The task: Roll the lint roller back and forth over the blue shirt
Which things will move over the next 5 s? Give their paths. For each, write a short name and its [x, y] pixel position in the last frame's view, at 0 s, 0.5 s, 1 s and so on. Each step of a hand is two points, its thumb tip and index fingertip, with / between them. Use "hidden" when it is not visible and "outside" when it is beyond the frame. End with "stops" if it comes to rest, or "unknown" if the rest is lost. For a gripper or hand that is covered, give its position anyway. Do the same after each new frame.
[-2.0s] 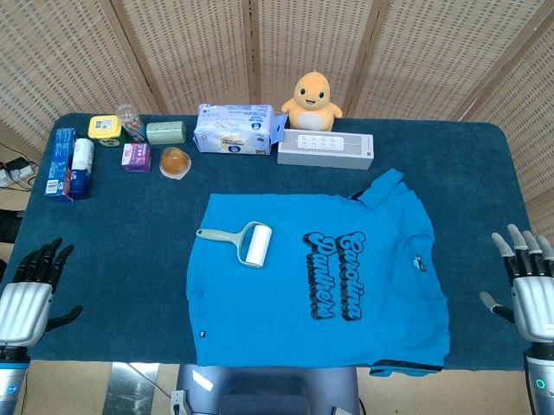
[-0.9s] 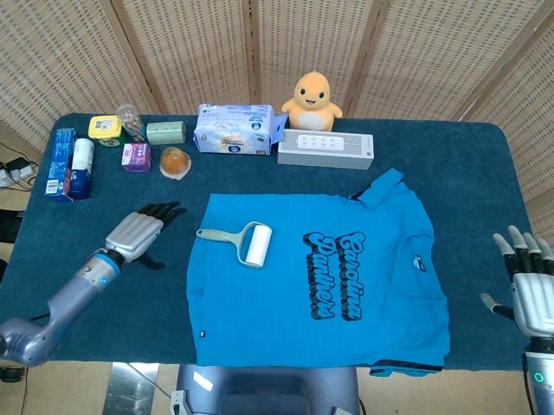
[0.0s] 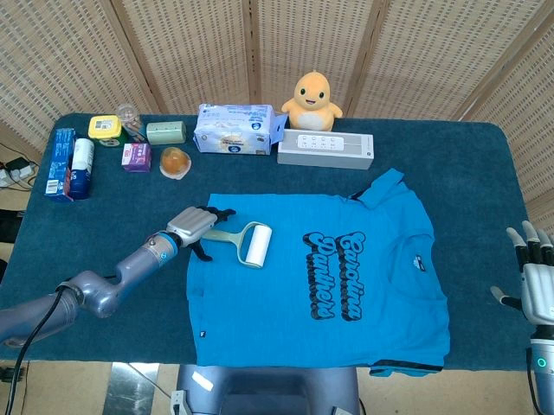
pale green lint roller: [241, 242] [240, 244] [239, 245] [241, 249] [244, 253] [242, 250] [240, 248] [243, 247] [257, 239] [285, 234] [294, 241]
left robot hand: [211, 259]/[235, 212] [213, 264]/[229, 235] [217, 269]/[229, 238] [225, 272]/[230, 243] [234, 265]/[232, 247] [235, 260]/[231, 244] [232, 256]/[229, 240] [232, 247]/[232, 237] [247, 240]/[247, 230] [275, 237]/[273, 229] [284, 242]/[281, 235]

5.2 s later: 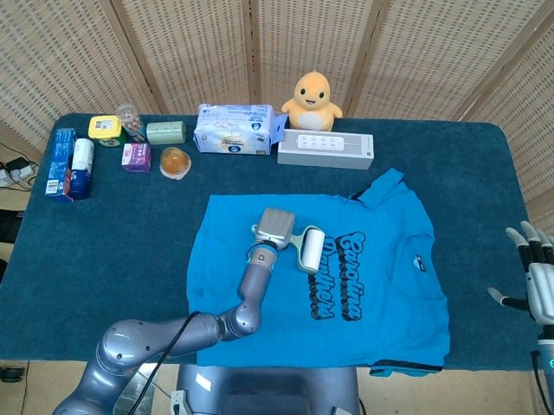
pale green lint roller: [297, 244] [285, 240] [255, 235] [221, 230] [216, 231] [229, 233] [247, 234] [262, 232] [265, 232] [264, 236] [257, 237]
left robot hand: [287, 245]/[285, 238] [278, 243]/[275, 235] [246, 238]/[244, 230] [211, 234]/[207, 226] [206, 235]/[202, 227] [220, 237]/[216, 230] [238, 240]/[235, 232] [252, 240]/[249, 233] [255, 239]/[253, 232] [255, 242]/[253, 233] [249, 243]/[247, 235]

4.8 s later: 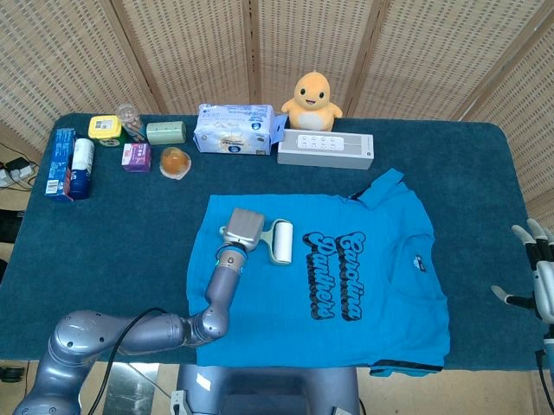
pale green lint roller: [266, 239] [245, 235] [220, 232] [224, 231] [247, 234] [267, 235] [286, 237] [300, 239] [288, 237] [261, 232] [233, 227]
left robot hand: [257, 244]/[255, 236] [236, 242]/[234, 233] [211, 238]/[208, 231] [216, 238]/[213, 230] [239, 240]/[237, 232] [261, 241]/[258, 234] [280, 243]/[278, 235] [296, 244]/[293, 237] [283, 243]/[280, 236] [257, 238]/[255, 230] [228, 232]/[225, 224]

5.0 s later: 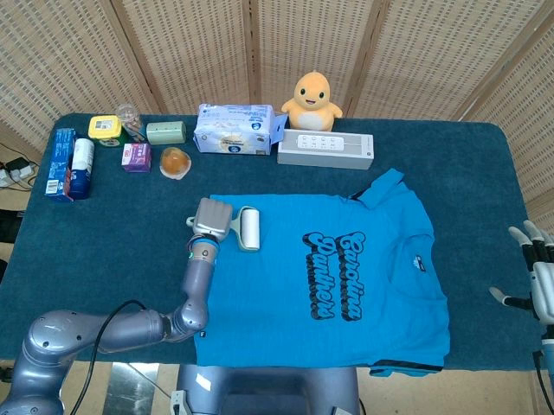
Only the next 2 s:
pale green lint roller: [233, 227] [216, 218] [211, 232] [207, 239] [207, 239]
left robot hand: [228, 232]/[225, 224] [208, 225]/[205, 217] [197, 237]/[203, 210] [177, 245]/[190, 191] [158, 247]/[164, 189]
right robot hand: [491, 289]/[511, 228] [488, 290]/[506, 229] [485, 292]/[501, 231] [481, 294]/[495, 233] [478, 296]/[491, 234]

